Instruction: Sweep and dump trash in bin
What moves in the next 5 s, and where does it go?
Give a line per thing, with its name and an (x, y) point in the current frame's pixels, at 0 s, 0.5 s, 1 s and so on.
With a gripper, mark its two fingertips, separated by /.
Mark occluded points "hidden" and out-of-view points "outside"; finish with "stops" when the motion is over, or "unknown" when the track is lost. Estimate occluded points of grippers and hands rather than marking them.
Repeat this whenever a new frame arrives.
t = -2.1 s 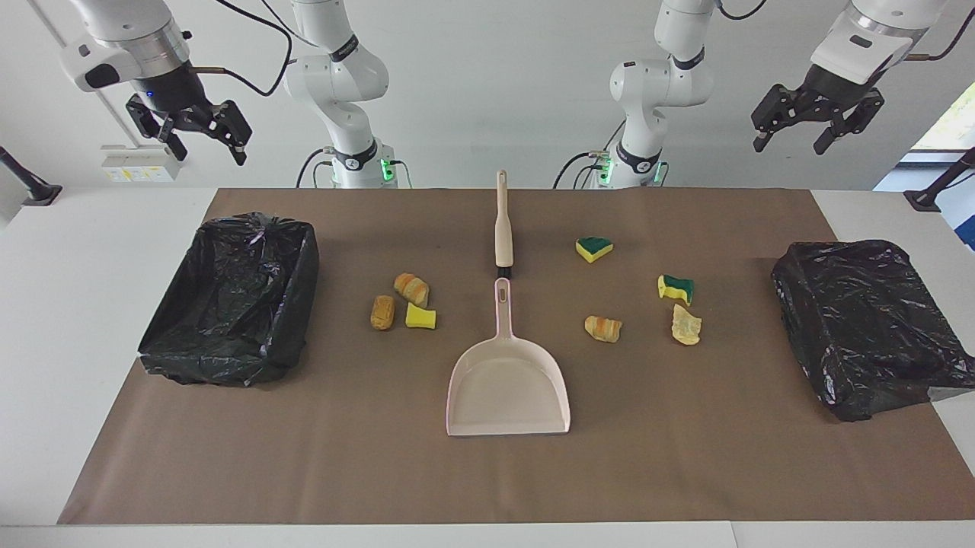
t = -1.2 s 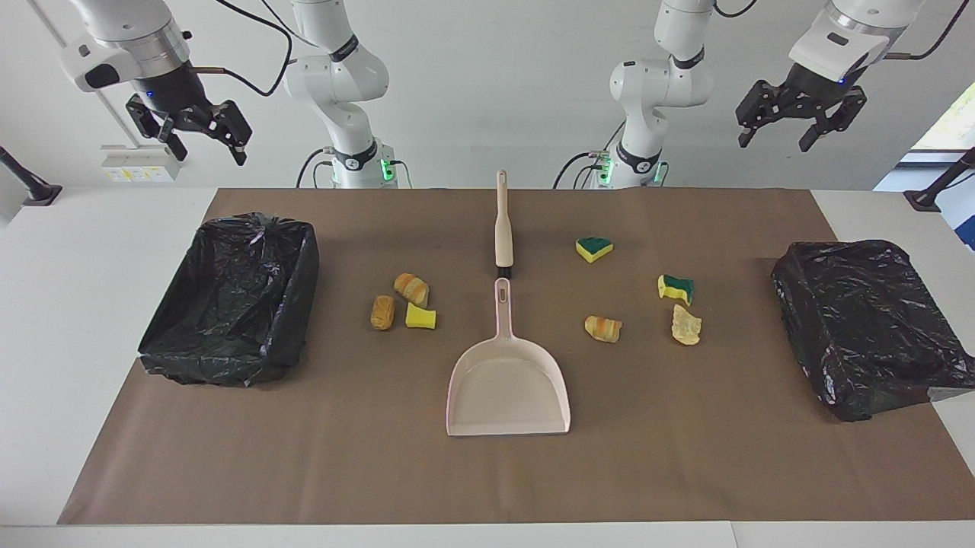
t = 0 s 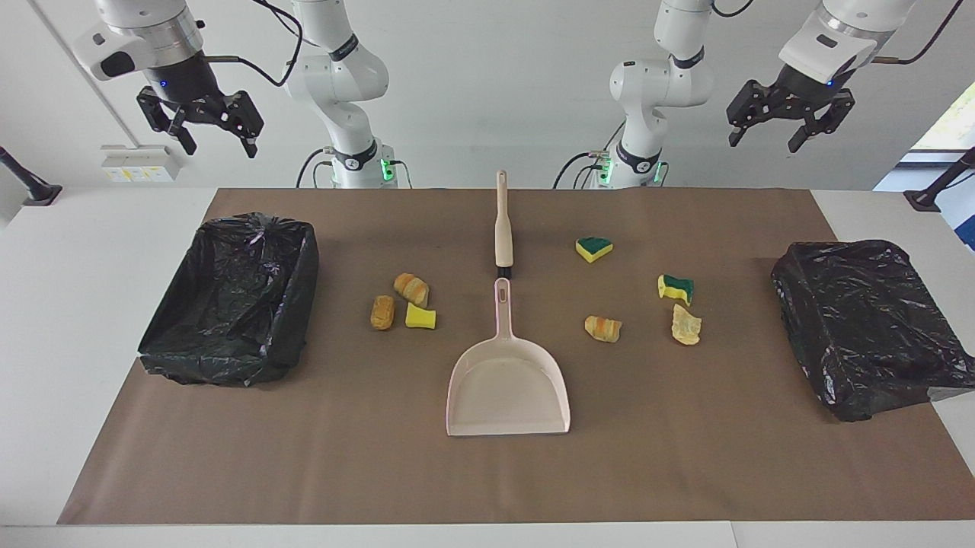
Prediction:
pink dustpan: (507, 379) (507, 379) (507, 379) (507, 379) (507, 379) (507, 379) (507, 379) (507, 379) (503, 379) (498, 377) (488, 346)
beige hand brush: (503, 231) (503, 231) (503, 231) (503, 231) (503, 231) (505, 231) (565, 244) (657, 272) (715, 312) (723, 322) (693, 285)
pale bread piece: (686, 326) (686, 326) (686, 326) (686, 326) (686, 326) (686, 326) (686, 326) (686, 326) (686, 326) (684, 325) (650, 302)
robot's left gripper: (736, 143)/(792, 147) (665, 151)/(716, 155) (556, 185)/(600, 187) (490, 197)/(526, 199) (488, 207)/(517, 208) (502, 208)/(512, 208) (545, 207)/(555, 206) (636, 240)/(646, 236) (703, 277)/(715, 276) (731, 288)/(742, 292) (705, 253)/(716, 258)
robot's right gripper: (195, 152)/(251, 155) (236, 165)/(290, 168) (309, 234)/(360, 239) (323, 252)/(373, 259) (410, 287)/(457, 295) (463, 304)/(506, 310) (474, 305)/(517, 309) (481, 309)/(522, 311) (494, 311)/(508, 312) (491, 308)/(506, 308) (468, 269)/(483, 267)

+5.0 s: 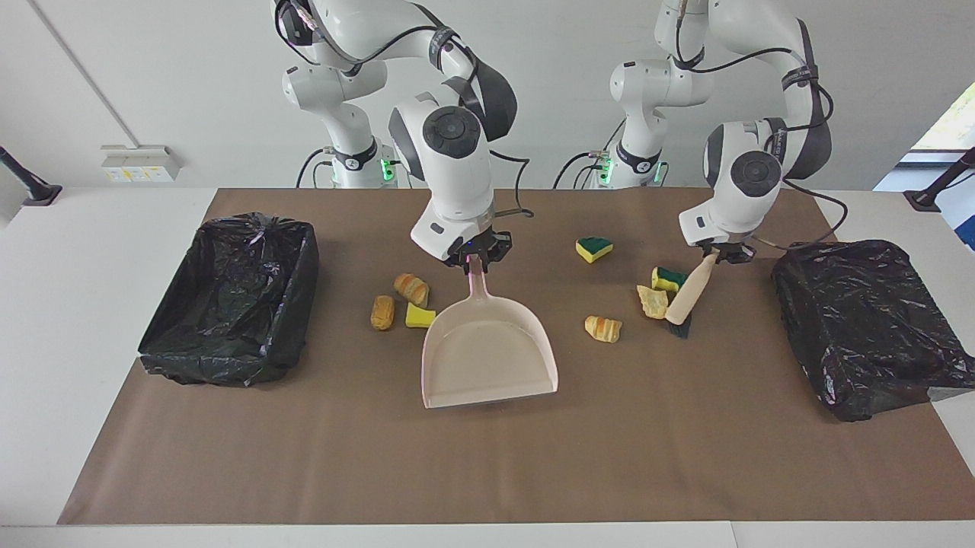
pink dustpan: (487, 347) (512, 318) (507, 300) (505, 280) (498, 272) (497, 270) (502, 276) (507, 282) stops
beige hand brush: (695, 286) (640, 251) (658, 279) (651, 328) (641, 342) (625, 315) (623, 271) (636, 238) (659, 225) (654, 207) (617, 212)
green and yellow sponge piece: (667, 280) (625, 247) stops
pale bread piece: (652, 303) (602, 269) (608, 269) (608, 269) (608, 269) (608, 269) (607, 265) stops
striped croissant piece: (603, 329) (603, 329) (603, 329) (603, 329) (603, 329) (597, 313) (584, 287) (577, 272) stops
robot's left gripper: (707, 254)/(717, 259) (656, 220)/(665, 225) (669, 244)/(680, 249) (670, 296)/(681, 302) (666, 315)/(676, 323) (656, 298)/(662, 307) (644, 247)/(649, 256) (657, 209)/(666, 216) (660, 185)/(671, 185) (633, 178)/(641, 173) (588, 194)/(595, 188)
robot's right gripper: (468, 271)/(484, 269) (474, 253)/(488, 248) (448, 255)/(458, 246) (441, 254)/(447, 242) (433, 245)/(439, 234) (433, 244)/(439, 233) (441, 260)/(446, 249) stops

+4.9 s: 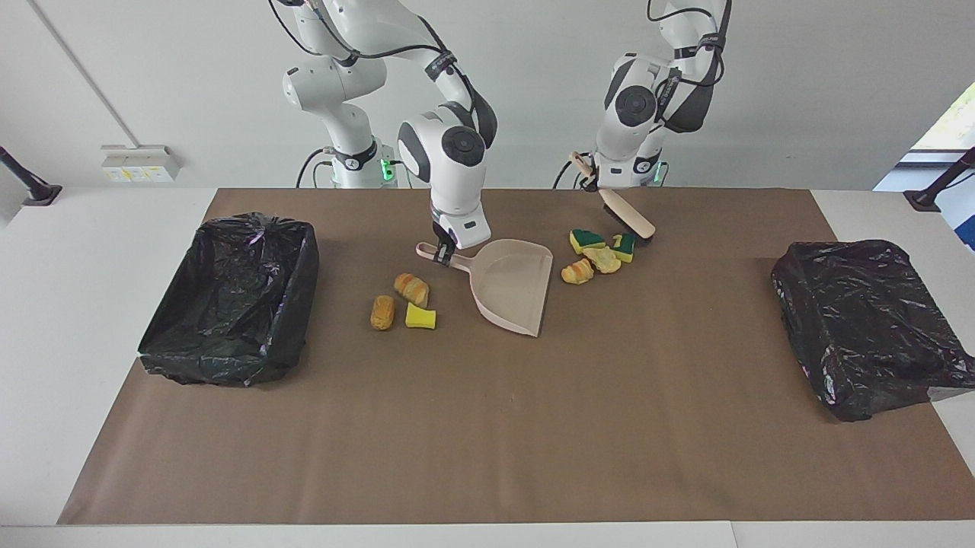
pink dustpan: (507, 282) (507, 282) (507, 282) (507, 282) (507, 282) (507, 282) (507, 282) (503, 283) (474, 290) (397, 284) (264, 269)
beige hand brush: (622, 207) (597, 233) (572, 261) (527, 253) (534, 241) (546, 224) (549, 207) (539, 194) (534, 200) (530, 208) (529, 207)
green and yellow sponge wedge: (587, 241) (579, 245) (553, 264) (508, 262) (508, 263) (510, 263) (510, 263) (507, 265) (481, 271) (409, 262) (286, 247)
green and yellow sponge piece: (623, 247) (606, 265) (577, 304) (524, 301) (519, 297) (519, 297) (519, 297) (516, 299) (486, 307) (407, 301) (270, 287)
pale bread piece: (603, 259) (586, 271) (553, 299) (506, 302) (501, 300) (501, 300) (501, 300) (497, 302) (462, 310) (376, 304) (236, 288)
striped croissant piece: (577, 271) (564, 280) (533, 288) (496, 279) (492, 276) (492, 276) (492, 276) (489, 277) (460, 282) (385, 273) (257, 258)
robot's left gripper: (594, 189)/(601, 183) (567, 217)/(574, 210) (549, 241)/(557, 237) (519, 224)/(529, 225) (529, 211)/(539, 211) (546, 191)/(556, 191) (541, 177)/(551, 176) (528, 168)/(538, 168) (523, 176)/(532, 175) (520, 185)/(529, 184) (521, 194)/(555, 192)
robot's right gripper: (444, 265)/(449, 254) (444, 265)/(449, 254) (444, 265)/(449, 254) (444, 265)/(449, 254) (444, 265)/(449, 254) (444, 265)/(449, 254) (444, 265)/(449, 254) (444, 265)/(448, 254) (412, 266)/(419, 255) (320, 249)/(331, 238) (190, 233)/(204, 221)

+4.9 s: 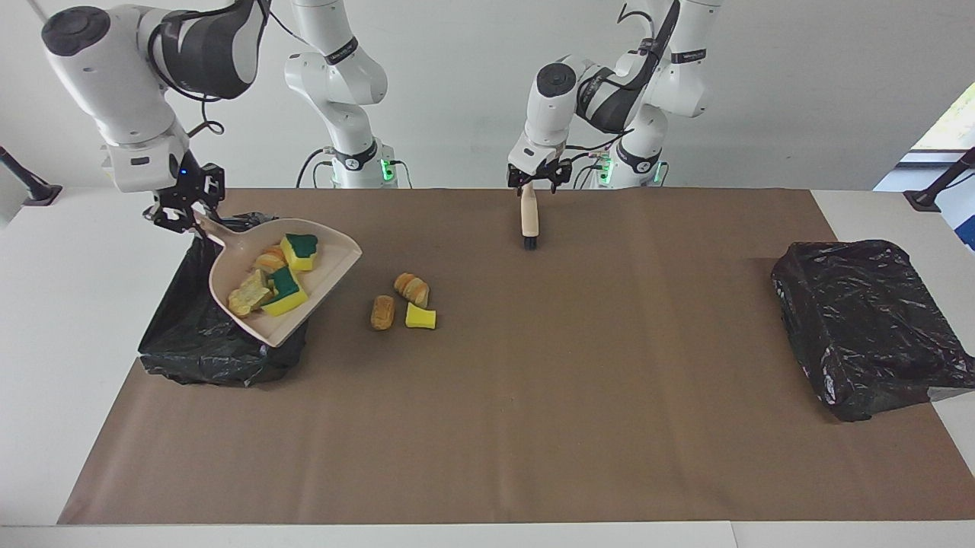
pink dustpan: (277, 272) (202, 253) (167, 248) (157, 250) (149, 248) (145, 244) (146, 238) (157, 231) (220, 257) (313, 300) (413, 341)
green and yellow sponge wedge: (299, 251) (225, 230) (194, 227) (230, 251) (224, 272) (221, 280) (220, 280) (219, 280) hidden (219, 280) (219, 280)
green and yellow sponge piece: (283, 291) (209, 268) (181, 266) (201, 276) (220, 291) (227, 297) (227, 298) (227, 298) hidden (227, 298) (227, 298)
pale bread piece: (250, 292) (174, 269) (148, 268) (166, 276) (171, 276) (196, 279) (248, 287) (270, 291) hidden (270, 291) (270, 291)
striped croissant piece: (270, 262) (196, 239) (161, 238) (185, 250) (234, 267) (254, 274) (254, 274) (254, 274) hidden (254, 274) (254, 274)
robot's left gripper: (519, 194)/(549, 191) (575, 196)/(617, 197) (653, 163)/(704, 167) (690, 155)/(744, 159) (713, 157)/(768, 162) (724, 161)/(779, 166) (733, 155)/(789, 160) stops
robot's right gripper: (208, 236)/(221, 224) (124, 211)/(138, 201) (80, 206)/(93, 195) (69, 216)/(80, 204) (59, 215)/(69, 201) (49, 211)/(57, 197) (57, 206)/(63, 190) (52, 175)/(64, 161) (142, 185)/(161, 178) (280, 221)/(298, 219) (403, 269)/(420, 268)

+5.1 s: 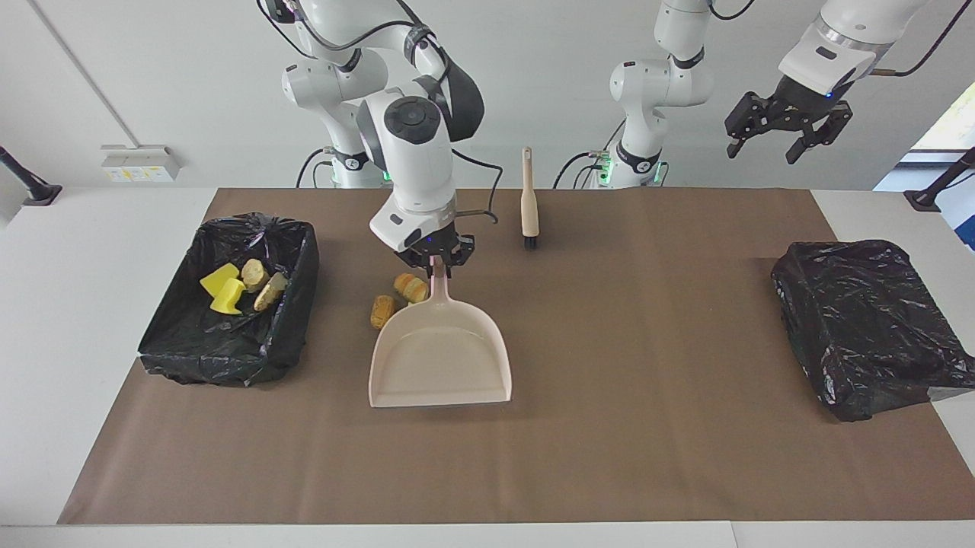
pink dustpan: (439, 352) (538, 361) (558, 361) stops
beige hand brush: (529, 207) hidden hidden hidden (529, 207) (529, 207) (529, 207) (529, 207) (529, 207) (515, 201) (491, 191)
robot's left gripper: (734, 154)/(790, 159) (734, 154)/(790, 159) (734, 154)/(790, 159) (734, 154)/(790, 159) (734, 154)/(790, 159) (730, 154)/(785, 159) (647, 197)/(701, 205) (568, 283)/(615, 285) (542, 305)/(585, 307) (542, 307)/(575, 309) (556, 310)/(569, 311)
robot's right gripper: (431, 275)/(447, 274) (529, 288)/(544, 288) (548, 295)/(562, 294) (533, 288)/(567, 287) (485, 224)/(530, 227) (495, 164)/(535, 163) (501, 158)/(537, 158) (511, 166)/(545, 166) (514, 164)/(535, 165) (525, 167)/(534, 168) (494, 148)/(504, 149)

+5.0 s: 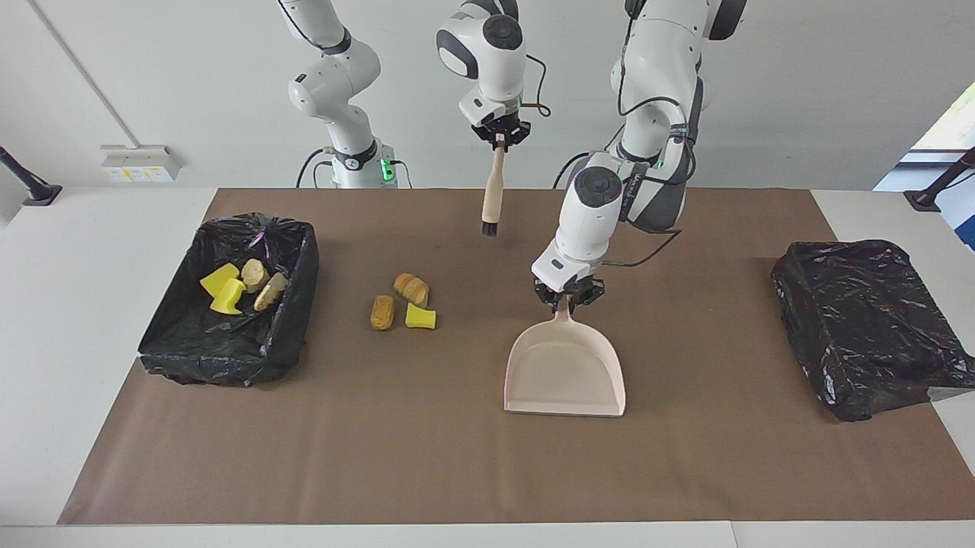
pink dustpan: (564, 365) (579, 336) (573, 332) (546, 316) (535, 304) (533, 297) (534, 298) (535, 298) (540, 303) (542, 304) (550, 301)
beige hand brush: (494, 190) (413, 212) (355, 277) (372, 280) (406, 275) (444, 269) (467, 256) (489, 245) (455, 285) (490, 289) (503, 274)
striped bread roll: (411, 288) (411, 288) (411, 288) (414, 287) (436, 283) (470, 277) (496, 274) (521, 271) (521, 276) (524, 275) (533, 274)
brown bread nugget: (382, 312) (382, 312) (382, 312) (394, 309) (426, 304) (467, 297) (489, 296) (510, 295) (517, 300) (532, 295) (561, 291)
yellow sponge piece: (421, 317) (421, 317) (421, 317) (424, 316) (448, 316) (483, 318) (490, 322) (497, 326) (503, 327) (522, 317) (539, 314)
robot's left gripper: (555, 310)/(569, 311) (602, 283)/(615, 289) (614, 290)/(624, 300) (592, 284)/(599, 295) (578, 272)/(584, 282) (579, 270)/(584, 280) (580, 271)/(585, 282) (580, 273)/(585, 283) (584, 275)/(591, 285) (585, 274)/(591, 284) (602, 279)/(607, 289)
robot's right gripper: (496, 149)/(506, 150) (415, 163)/(426, 165) (345, 224)/(357, 225) (364, 232)/(375, 233) (396, 226)/(406, 226) (434, 224)/(445, 222) (482, 210)/(492, 207) (477, 200)/(487, 197) (422, 252)/(433, 249) (462, 245)/(472, 241) (472, 225)/(483, 221)

